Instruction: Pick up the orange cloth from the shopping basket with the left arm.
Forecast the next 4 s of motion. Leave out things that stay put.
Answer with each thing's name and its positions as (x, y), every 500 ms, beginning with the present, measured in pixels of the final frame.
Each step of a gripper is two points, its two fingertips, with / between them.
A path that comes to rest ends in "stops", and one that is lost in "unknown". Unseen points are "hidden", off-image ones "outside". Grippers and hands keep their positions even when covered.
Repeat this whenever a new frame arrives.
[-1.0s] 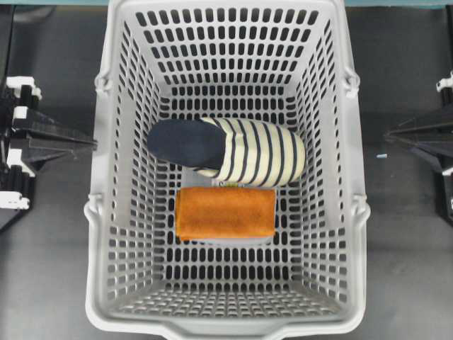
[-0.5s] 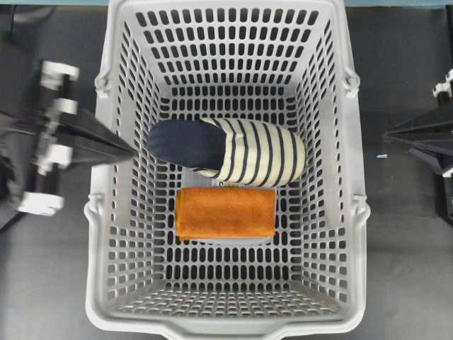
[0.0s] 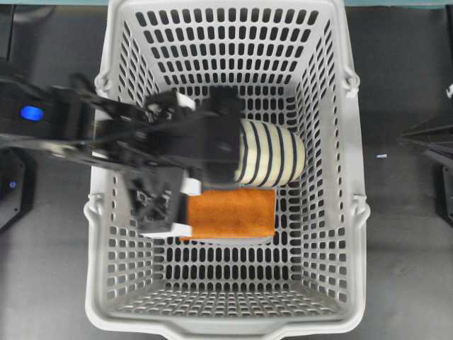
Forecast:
orange cloth: (225, 213) (225, 213) (225, 213) (224, 213) (221, 213) (220, 208) (221, 196) (222, 184) (222, 176)
left gripper: (200, 142)/(193, 200) (203, 156)/(198, 214) (207, 170)/(203, 228) (209, 183)/(207, 236) (205, 191)/(203, 220) (203, 189)/(201, 203) (201, 174)/(199, 188) (200, 159)/(198, 172) (200, 149)/(197, 163)

